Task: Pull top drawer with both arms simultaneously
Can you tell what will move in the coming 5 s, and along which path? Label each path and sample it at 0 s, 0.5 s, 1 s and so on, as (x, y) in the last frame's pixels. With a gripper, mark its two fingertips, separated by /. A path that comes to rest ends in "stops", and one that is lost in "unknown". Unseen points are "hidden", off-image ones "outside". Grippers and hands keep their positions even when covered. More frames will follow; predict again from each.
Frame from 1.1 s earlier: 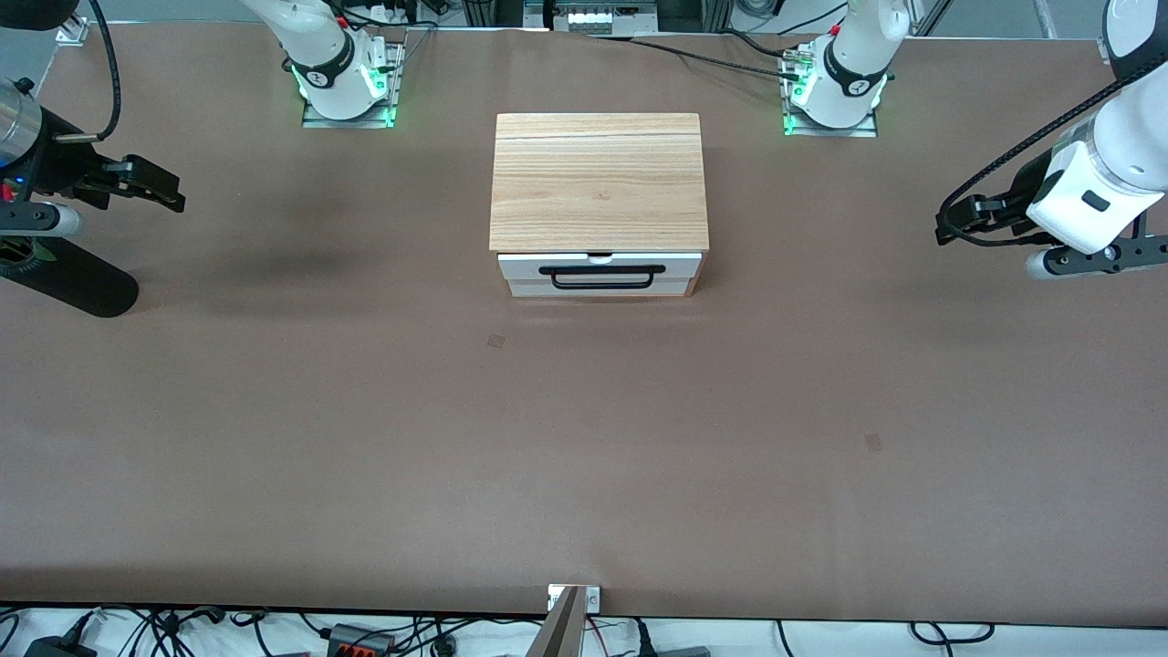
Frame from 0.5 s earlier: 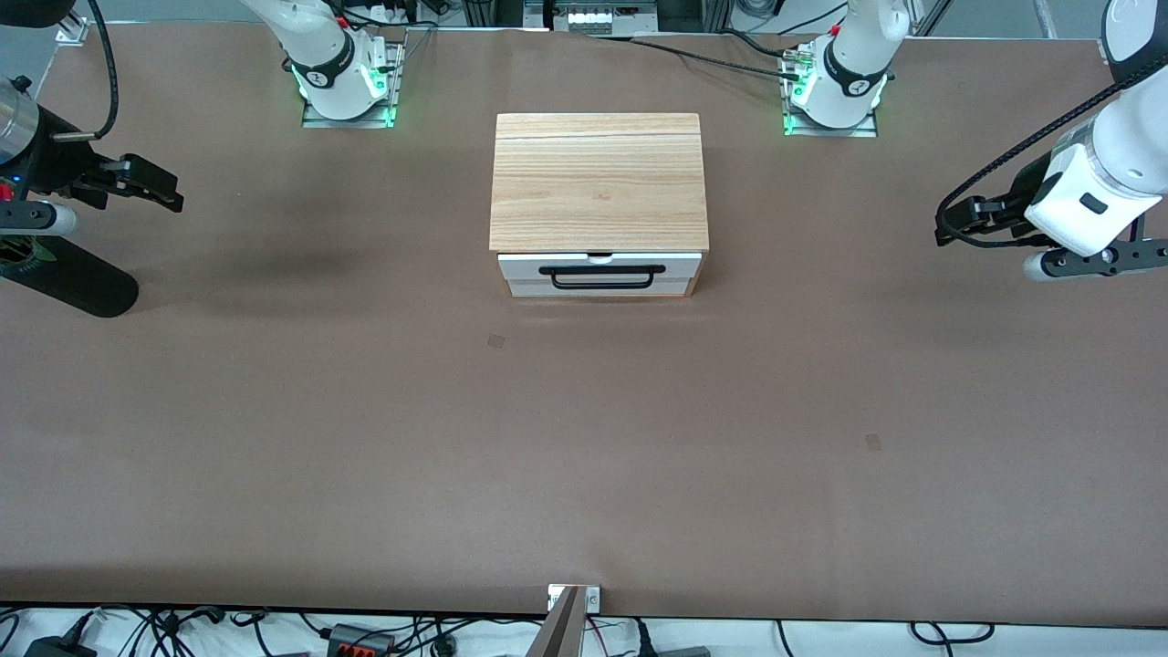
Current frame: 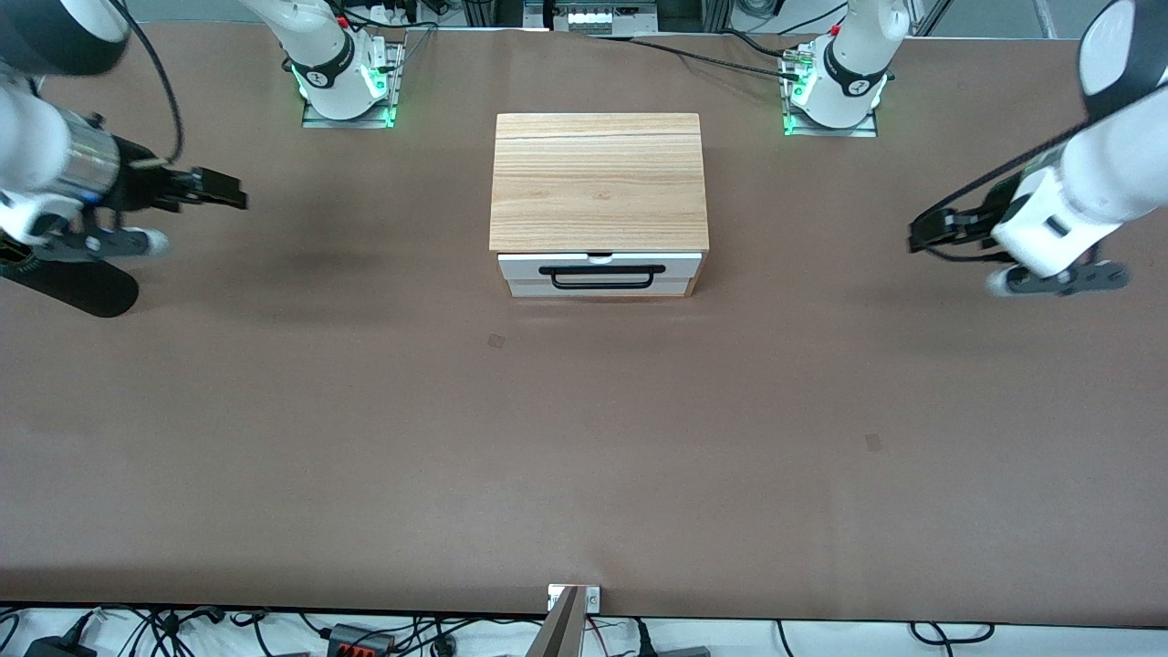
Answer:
white-fronted wooden drawer with black handle: (599, 212) (599, 212) (599, 212) (599, 212) (599, 212) (599, 212) (599, 212) (599, 212) (599, 220) (599, 242) (599, 255)
robot's left gripper: (910, 246)/(974, 244) (805, 285)/(842, 304) (750, 310)/(766, 333) (687, 299)/(694, 314) (658, 276)/(663, 287) (642, 274)/(644, 280) (633, 273)/(635, 277) (633, 274)/(634, 277) (633, 285)/(634, 288) (633, 312)/(634, 315) (633, 325)/(635, 329)
robot's right gripper: (181, 206)/(242, 203) (321, 252)/(361, 247) (436, 283)/(460, 270) (504, 298)/(514, 280) (554, 299)/(559, 279) (572, 286)/(576, 275) (573, 284)/(575, 279) (573, 284)/(575, 280) (573, 294)/(574, 289) (572, 321)/(573, 316) (571, 335)/(572, 331)

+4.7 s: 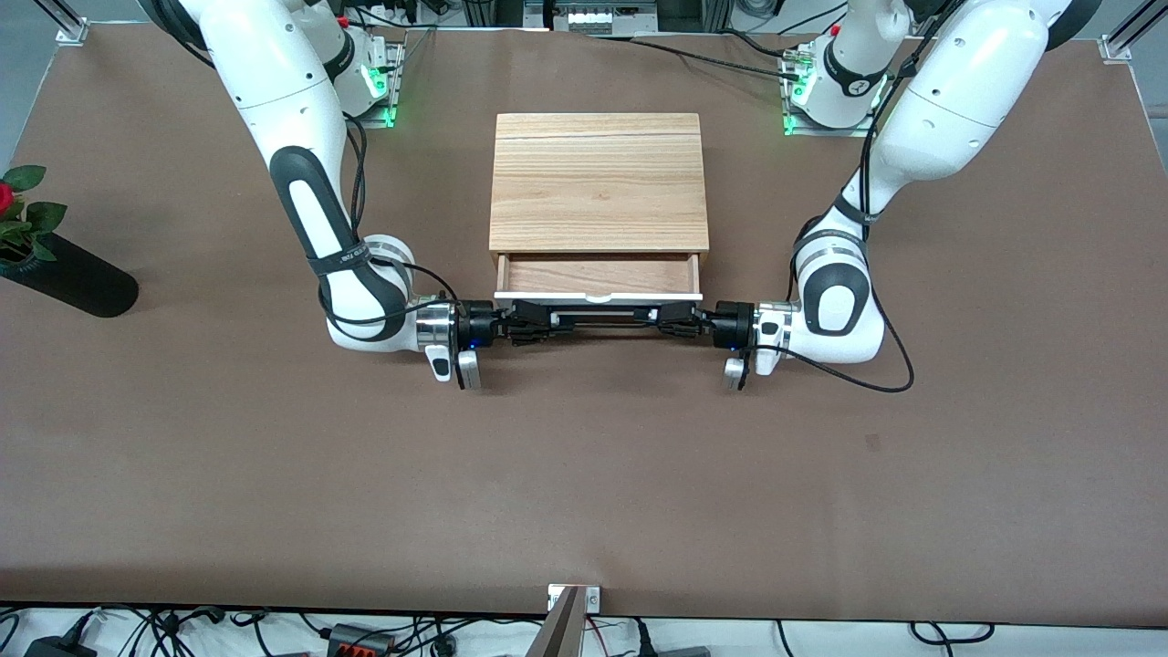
robot's left gripper: (633, 317)/(634, 320) (634, 326)/(635, 329) (639, 337)/(646, 350) (686, 354)/(703, 377) (781, 346)/(817, 380) (869, 311)/(924, 342) (946, 261)/(1013, 272) (931, 240)/(999, 249) stops
robot's right gripper: (572, 326)/(573, 322) (560, 347)/(562, 338) (548, 354)/(553, 335) (510, 367)/(521, 345) (383, 370)/(414, 342) (205, 334)/(253, 306) (84, 229)/(155, 215) (71, 203)/(148, 193) (98, 241)/(167, 237) (73, 224)/(142, 230) (63, 224)/(131, 231)

